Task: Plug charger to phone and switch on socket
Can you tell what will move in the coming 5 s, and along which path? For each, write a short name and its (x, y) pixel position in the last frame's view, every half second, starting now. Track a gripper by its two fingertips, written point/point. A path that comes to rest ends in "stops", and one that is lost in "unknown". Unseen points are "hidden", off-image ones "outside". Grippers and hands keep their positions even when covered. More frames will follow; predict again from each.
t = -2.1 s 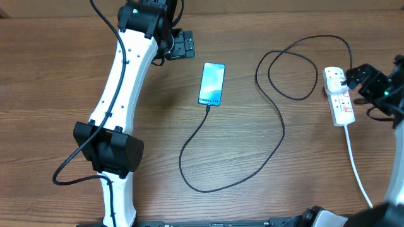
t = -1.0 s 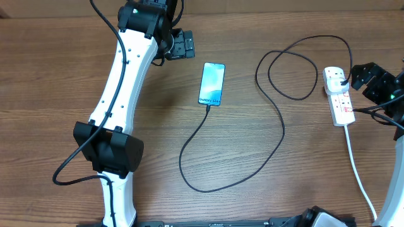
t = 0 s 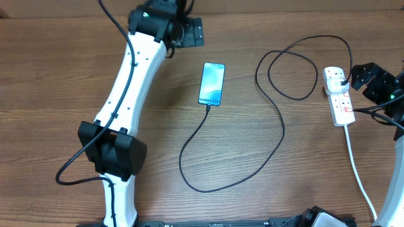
robot's left gripper: (164, 40)/(197, 36) (152, 68)/(185, 64) (141, 97)/(172, 92) (121, 126)/(149, 119) (108, 143)/(134, 131) (107, 137)/(140, 134) (100, 135)/(134, 133) stops

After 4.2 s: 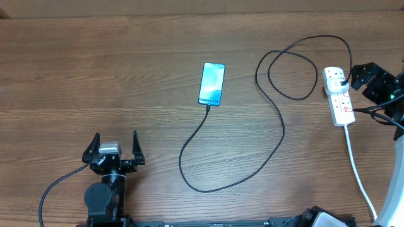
robot's right gripper: (355, 69)/(382, 86) (355, 69)/(382, 86) (355, 69)/(382, 86) (341, 61)/(374, 70) (286, 107)/(318, 101) (277, 130)/(306, 124) (280, 132)/(309, 128) (281, 131)/(312, 126) stops

